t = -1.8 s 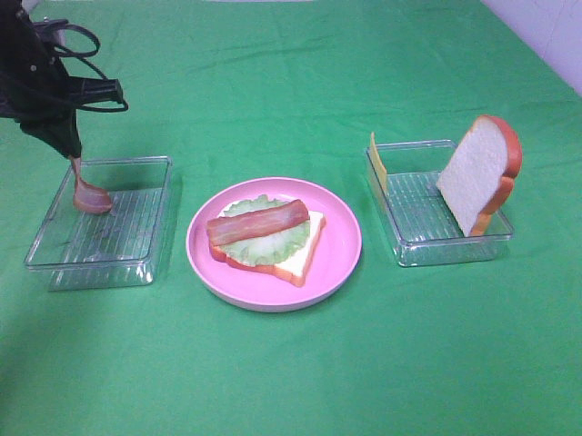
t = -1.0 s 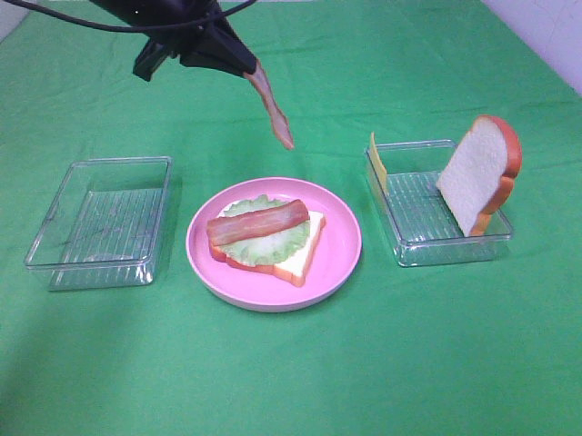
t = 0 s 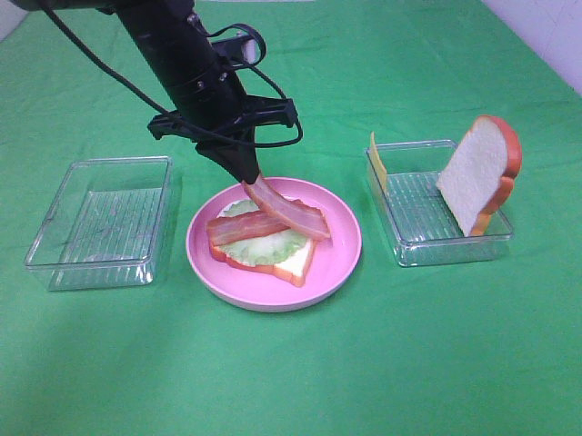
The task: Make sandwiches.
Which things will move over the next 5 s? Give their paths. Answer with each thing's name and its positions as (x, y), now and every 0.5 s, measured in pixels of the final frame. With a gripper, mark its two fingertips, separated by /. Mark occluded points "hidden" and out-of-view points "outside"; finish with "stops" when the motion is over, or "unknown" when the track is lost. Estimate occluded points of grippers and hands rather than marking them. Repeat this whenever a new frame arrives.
bacon strip: (286, 210) (272, 220) stops
left gripper: (247, 183)/(256, 181) (222, 183)/(264, 183) (152, 136)/(211, 143) (79, 86)/(153, 99) outside outside outside outside outside outside outside
right gripper: outside outside outside outside outside outside outside outside (452, 142)/(488, 133) (386, 118)/(434, 111) (361, 139)/(403, 136)

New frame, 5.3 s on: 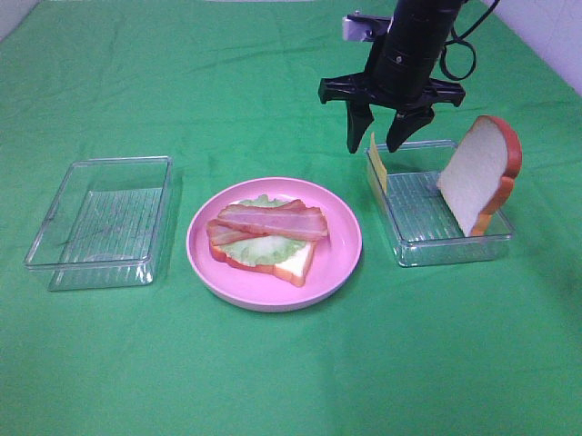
yellow cheese slice: (377, 166) (378, 168) (379, 170) (370, 153) (326, 144) (256, 195) (255, 207) (269, 216) (276, 221) stops
right gripper: (352, 153)/(392, 152) (362, 161)/(387, 160) (371, 163)/(384, 162) (367, 141)/(375, 139) (325, 130)/(334, 127) (257, 181)/(266, 178) (263, 193)/(278, 189) (275, 189)/(317, 179) (319, 171)/(379, 160) (408, 133)/(473, 127) (474, 114)/(542, 113)

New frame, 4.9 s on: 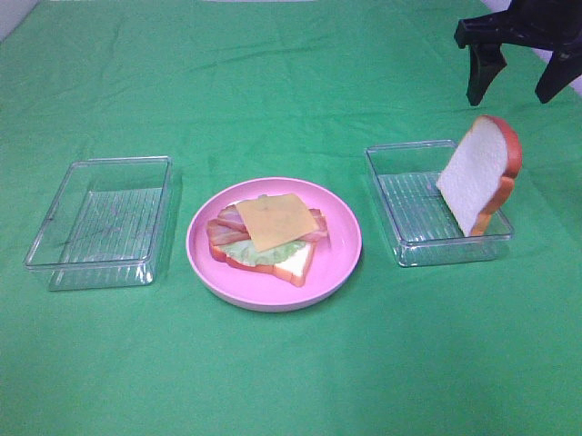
white bread slice: (479, 174) (478, 173) (476, 170) (455, 163) (358, 141) (246, 197) (248, 222) (264, 233) stops
right gripper: (474, 105)/(543, 103) (476, 130)/(535, 129) (479, 137)/(519, 131) (465, 139)/(490, 130) (382, 114)/(409, 117) (272, 175)/(295, 183) (271, 198)/(299, 209) (281, 203)/(324, 224) outside outside outside

